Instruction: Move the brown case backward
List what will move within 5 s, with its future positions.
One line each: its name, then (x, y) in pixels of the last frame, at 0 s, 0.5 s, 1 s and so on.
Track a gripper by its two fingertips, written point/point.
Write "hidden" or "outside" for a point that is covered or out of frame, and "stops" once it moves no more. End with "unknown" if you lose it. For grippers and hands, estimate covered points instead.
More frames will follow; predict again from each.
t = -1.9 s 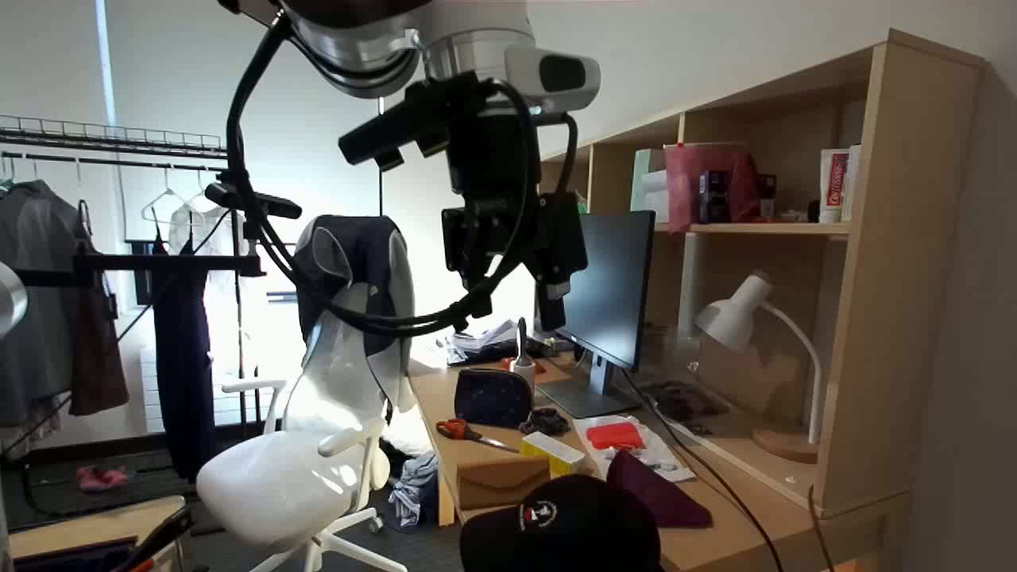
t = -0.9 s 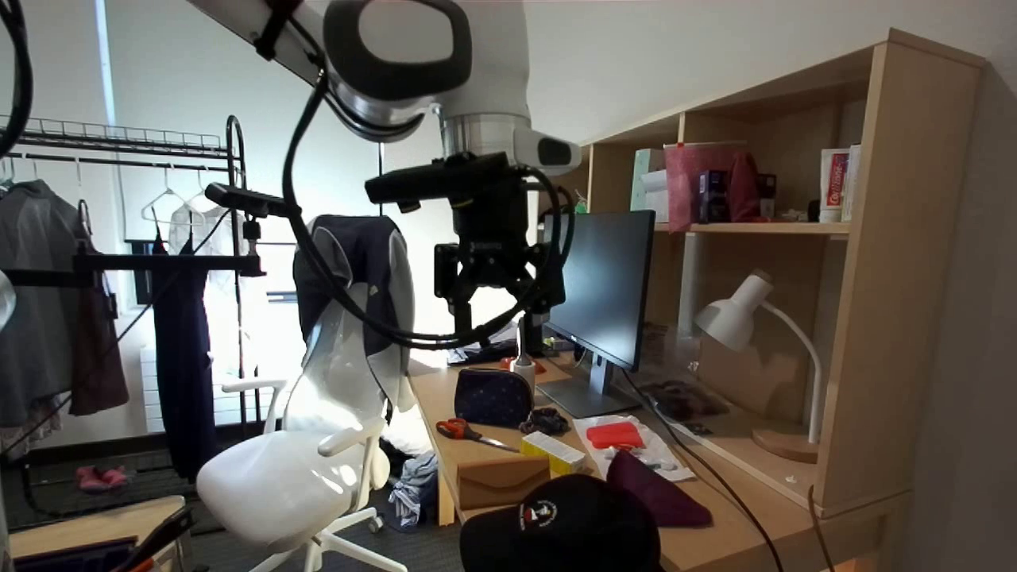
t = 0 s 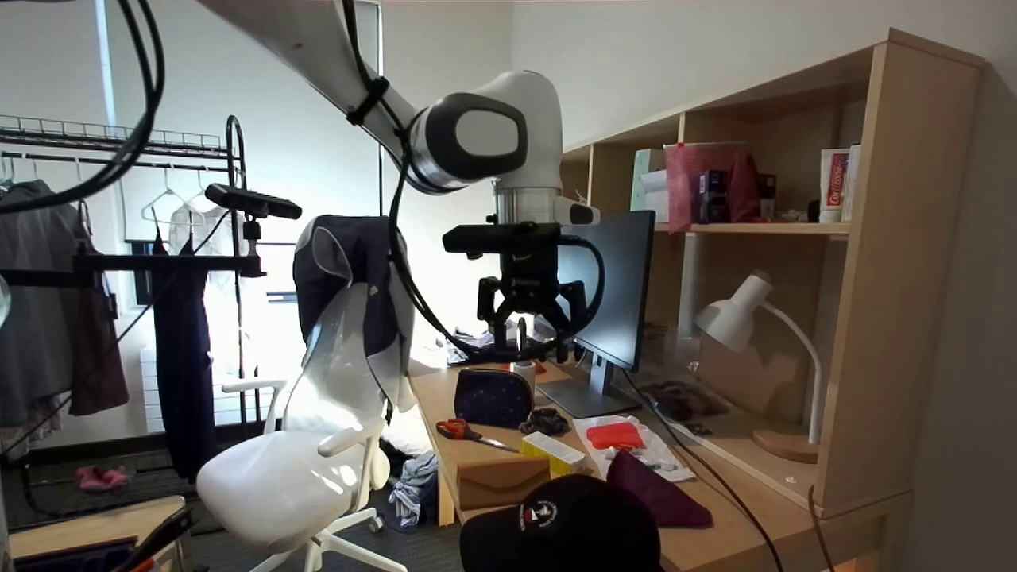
brown case: (504, 481) (504, 481) (504, 481) (504, 481) (504, 481) (509, 471) (516, 458) (522, 446) (536, 423) (550, 399) (587, 378)
gripper: (560, 362)/(504, 353) (553, 364)/(500, 353) (526, 384)/(495, 363) (513, 435)/(495, 407) (508, 474)/(494, 444) (507, 499)/(496, 470) (508, 494)/(502, 477) (524, 467)/(517, 451) (540, 426)/(531, 412) (553, 420)/(545, 405) (604, 388)/(594, 374)

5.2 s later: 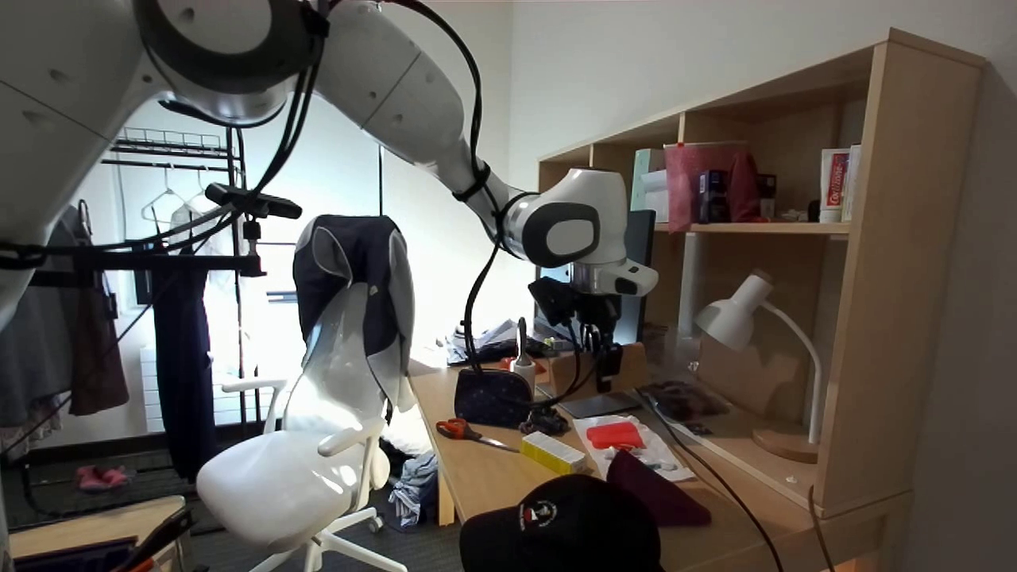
brown case: (597, 372) (603, 369) (632, 353) (648, 358) (653, 375) (682, 424) (685, 442) (681, 467) (681, 482) (682, 493) (687, 498)
gripper: (604, 391)/(594, 377) (609, 389)/(599, 376) (644, 372)/(631, 362) (659, 376)/(645, 367) (667, 397)/(653, 386) (693, 446)/(679, 432) (691, 463)/(678, 448) (683, 484)/(677, 466) (684, 509)/(682, 489) (685, 502)/(682, 468) (687, 475)/(683, 438)

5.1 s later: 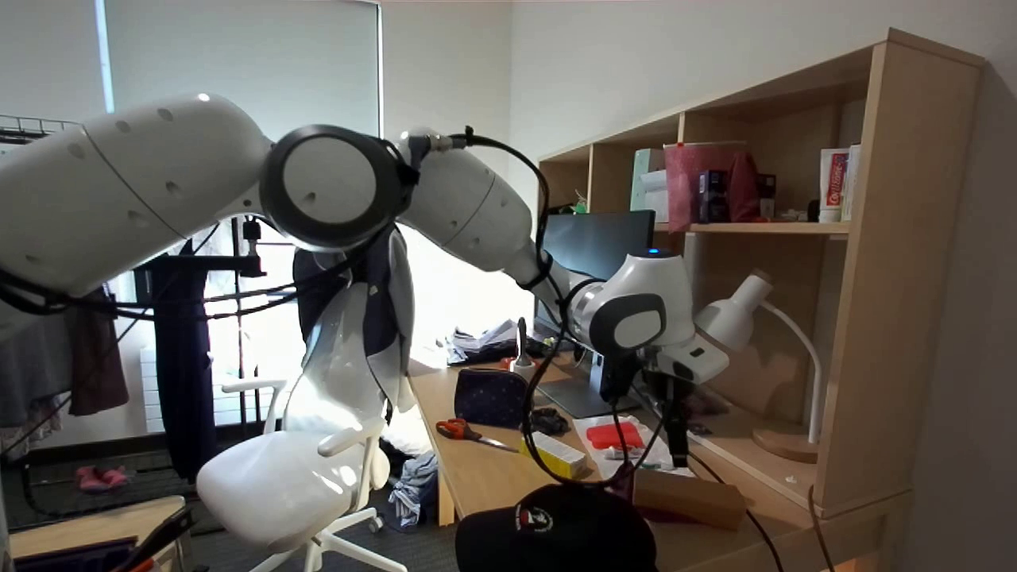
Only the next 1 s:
gripper: (681, 465)/(676, 430) (630, 427)/(621, 400) (589, 422)/(572, 397)

